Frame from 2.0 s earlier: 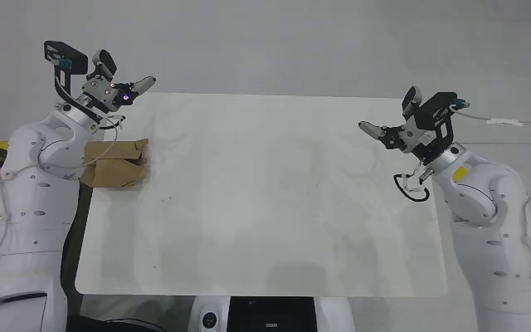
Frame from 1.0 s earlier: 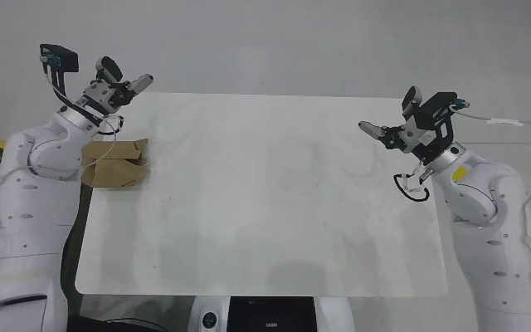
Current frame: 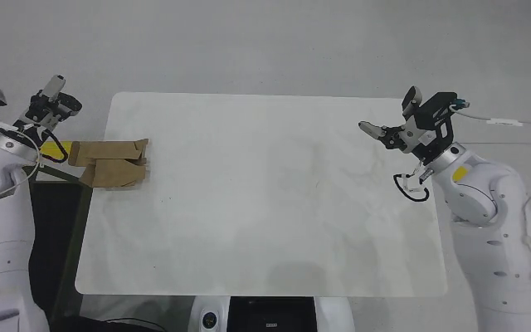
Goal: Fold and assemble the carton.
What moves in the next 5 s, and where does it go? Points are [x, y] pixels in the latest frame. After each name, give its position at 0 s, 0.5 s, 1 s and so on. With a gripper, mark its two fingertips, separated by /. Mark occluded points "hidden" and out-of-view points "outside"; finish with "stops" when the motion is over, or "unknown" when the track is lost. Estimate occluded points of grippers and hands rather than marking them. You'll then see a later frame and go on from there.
brown cardboard carton: [111, 162] [111, 162] [111, 162] [112, 162] [113, 162] [110, 149] [105, 129] [131, 100] [177, 119] [214, 150] [234, 173]
robot's left gripper: [72, 99]/[58, 78] [45, 129]/[31, 105] [43, 155]/[29, 131] [67, 177]/[59, 148] [78, 166]/[71, 141] [76, 148]/[76, 147] [58, 113]/[58, 112] [88, 69]/[88, 69] [154, 72]/[154, 72] [215, 109]/[215, 109] [243, 126]/[243, 127]

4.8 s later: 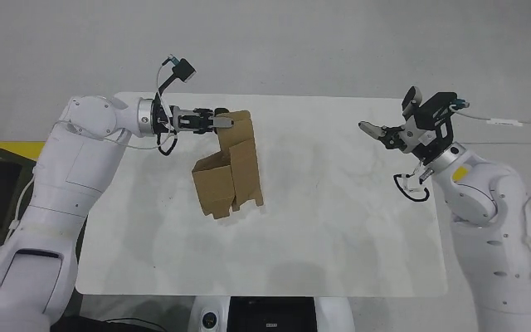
brown cardboard carton: [230, 169] [240, 178] [240, 177] [245, 189] [258, 188] [267, 188] [269, 184] [269, 184] [273, 166] [282, 152] [285, 148]
robot's left gripper: [234, 123]/[234, 123] [246, 131]/[246, 131] [246, 131]/[246, 131] [254, 146]/[254, 146] [269, 142]/[269, 142] [279, 143]/[279, 144] [281, 142]/[281, 143] [279, 140]/[279, 140] [262, 125]/[258, 132] [256, 146]/[254, 155] [262, 156]/[261, 163]
robot's right gripper: [358, 127]/[403, 91] [358, 127]/[403, 91] [358, 127]/[403, 91] [331, 152]/[354, 114] [308, 174]/[310, 141] [291, 190]/[288, 158] [278, 184]/[277, 169] [275, 177]/[275, 176] [281, 160]/[281, 160] [294, 142]/[293, 142] [298, 138]/[298, 138]

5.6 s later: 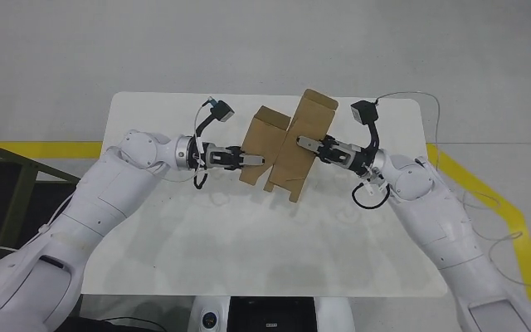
brown cardboard carton: [286, 145] [278, 157] [276, 182] [277, 191] [279, 192] [282, 178] [286, 160] [290, 145] stops
robot's left gripper: [265, 161]/[265, 161] [254, 165]/[254, 165] [250, 192]/[250, 192] [254, 195]/[254, 195] [256, 195]/[256, 195] [251, 174]/[252, 174] [254, 159]/[246, 158] [253, 154]/[239, 152] [252, 151]/[234, 150] [251, 144]/[240, 136] [253, 146]/[249, 140]
robot's right gripper: [297, 139]/[297, 137] [325, 158]/[319, 142] [324, 178]/[316, 161] [315, 188]/[307, 172] [303, 180]/[302, 179] [308, 170]/[308, 169] [311, 152]/[311, 152] [313, 143]/[313, 143] stops

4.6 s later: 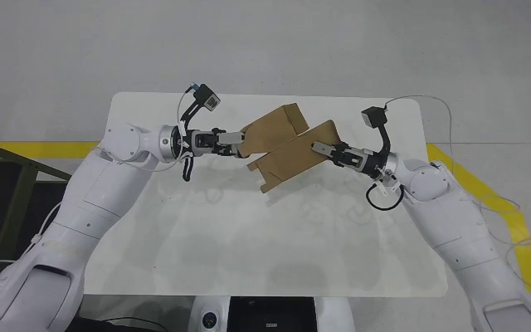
brown cardboard carton: [288, 145] [287, 145] [287, 144] [288, 144] [280, 144] [263, 164] [270, 172] [271, 173] [273, 171] [278, 173] [281, 173]
robot's left gripper: [251, 146]/[241, 137] [253, 146]/[250, 140] [253, 144]/[254, 141] [255, 144]/[255, 144] [252, 144]/[252, 144] [244, 161]/[244, 161] [251, 170]/[251, 170] [253, 172]/[253, 172] [253, 170]/[253, 170] [251, 173]/[251, 173] [253, 175]/[253, 175]
robot's right gripper: [312, 144]/[312, 144] [311, 144]/[311, 144] [311, 143]/[311, 143] [312, 144]/[312, 143] [326, 146]/[326, 138] [324, 170]/[314, 149] [292, 173]/[288, 163] [292, 166]/[290, 157] [284, 169]/[283, 161] [279, 169]/[279, 164] [275, 169]/[275, 167]

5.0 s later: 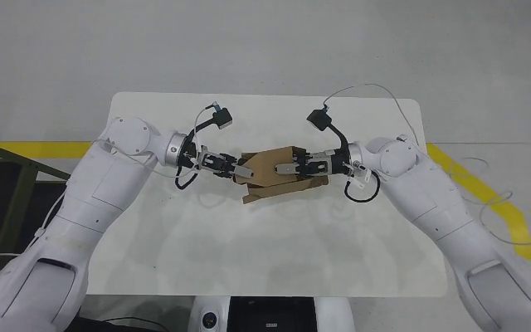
brown cardboard carton: [281, 173] [285, 165] [285, 164] [283, 164] [284, 161] [281, 167] [277, 173] [282, 164] [286, 150] [285, 147] [285, 139]
robot's left gripper: [253, 175]/[253, 175] [248, 167]/[245, 163] [251, 167]/[234, 152] [262, 163]/[247, 145] [263, 160]/[251, 145] [252, 157]/[243, 143] [253, 155]/[244, 141] [254, 159]/[247, 146] [258, 168]/[252, 155] [262, 169]/[256, 156] [262, 164]/[255, 150]
robot's right gripper: [275, 169]/[275, 167] [278, 162]/[278, 162] [278, 160]/[278, 160] [271, 162]/[271, 162] [274, 160]/[274, 160] [276, 165]/[276, 165] [269, 175]/[269, 175] [277, 163]/[277, 162] [281, 147]/[281, 146] [280, 143]/[280, 143] [276, 146]/[276, 146]

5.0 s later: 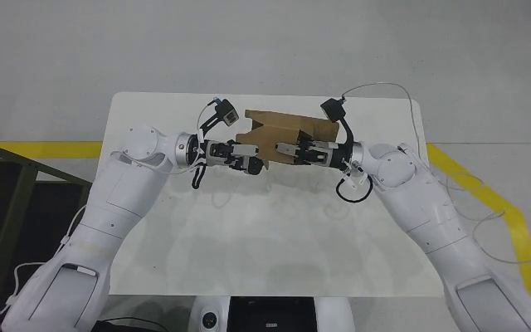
brown cardboard carton: [285, 139] [287, 148] [291, 154] [288, 157] [285, 159] [283, 160] [280, 161] [278, 163] [280, 158] [283, 152] [284, 149]
robot's left gripper: [262, 164]/[255, 150] [255, 159]/[249, 146] [232, 149]/[233, 138] [228, 151]/[246, 150] [238, 153]/[257, 156] [239, 153]/[257, 158] [242, 151]/[258, 156] [241, 148]/[255, 152] [242, 149]/[256, 152] [234, 151]/[250, 155] [239, 159]/[256, 167]
robot's right gripper: [276, 146]/[276, 146] [279, 147]/[279, 147] [288, 153]/[288, 153] [285, 159]/[285, 159] [282, 161]/[282, 160] [280, 160]/[280, 160] [276, 164]/[276, 164] [274, 169]/[274, 169] [272, 170]/[272, 170] [281, 154]/[281, 154] [282, 149]/[281, 149]

